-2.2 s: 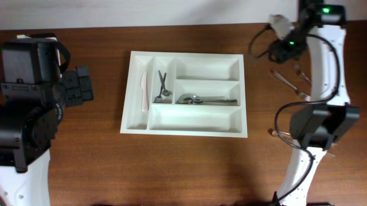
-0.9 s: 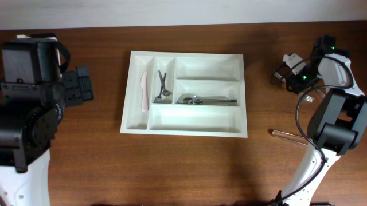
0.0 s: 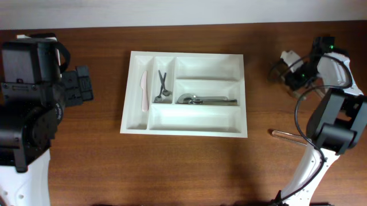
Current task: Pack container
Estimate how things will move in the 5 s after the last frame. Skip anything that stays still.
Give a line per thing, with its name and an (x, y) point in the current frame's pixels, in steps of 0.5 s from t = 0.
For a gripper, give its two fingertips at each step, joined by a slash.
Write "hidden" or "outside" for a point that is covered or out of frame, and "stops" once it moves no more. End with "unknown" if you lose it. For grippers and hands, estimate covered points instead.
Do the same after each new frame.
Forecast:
silver fork: (290, 83) (263, 79) (236, 78) (209, 77) stops
silver fork: (311, 82) hidden hidden hidden (311, 82) (311, 82) (308, 83) (286, 80) (252, 75) (218, 70) (208, 71)
robot's right gripper: (285, 83)/(285, 83) (231, 55)/(231, 55) (213, 61)/(213, 59) (234, 64)/(240, 51) (309, 71)/(323, 65) (307, 83)/(317, 80) (302, 87)/(307, 86) (288, 80)/(288, 80) (234, 53)/(234, 53) (210, 64)/(210, 64) (206, 71)/(213, 57)

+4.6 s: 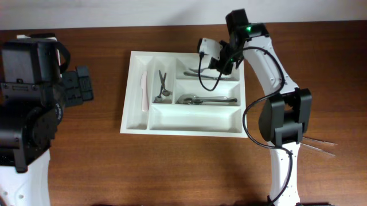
silver fork: (211, 69) (207, 72) stops
metal tongs: (303, 141) (303, 141) (303, 141) (303, 141) (303, 141) (303, 141) (303, 141) (306, 136) (310, 126) (295, 105) (253, 64)
robot's right gripper: (210, 68)/(210, 68) (210, 66)/(222, 52) (261, 55)/(285, 56) (315, 40)/(352, 51) (304, 96)/(334, 114) (291, 121)/(302, 147) (300, 128)/(300, 154) (301, 134)/(301, 150) (301, 140)/(301, 142) (315, 93)/(315, 94) (244, 59)/(245, 59)

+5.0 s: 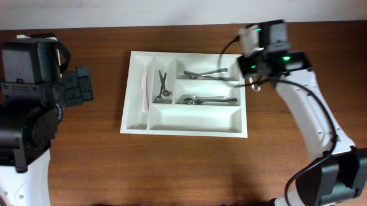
metal tongs: (253, 64) (213, 86) (195, 104) (191, 114) (190, 122) stops
robot's right gripper: (244, 59)/(245, 59) (208, 87)/(208, 86) (196, 105)/(196, 105) (192, 117)/(192, 117) (189, 128)/(193, 109) (201, 59)/(227, 47) (232, 43)/(261, 44) (232, 43)/(261, 44) (239, 27)/(277, 27) outside (332, 115)/outside

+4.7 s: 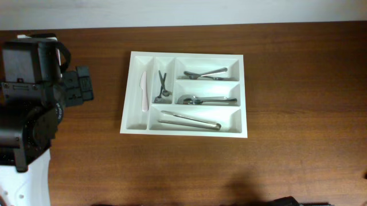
robot's left gripper: (33, 83)/(79, 76) (33, 83)/(79, 76) (33, 83)/(79, 76) (33, 83)/(79, 76) (33, 83)/(79, 76) (33, 83)/(79, 76) outside/(11, 176) (39, 161)/(83, 151) (82, 139)/(114, 133) (84, 143)/(113, 136) (82, 140)/(114, 135)
robot's right gripper: outside (299, 114)/(331, 122) (270, 118)/(299, 122) (271, 119)/(299, 125) (269, 122)/(297, 127) stops

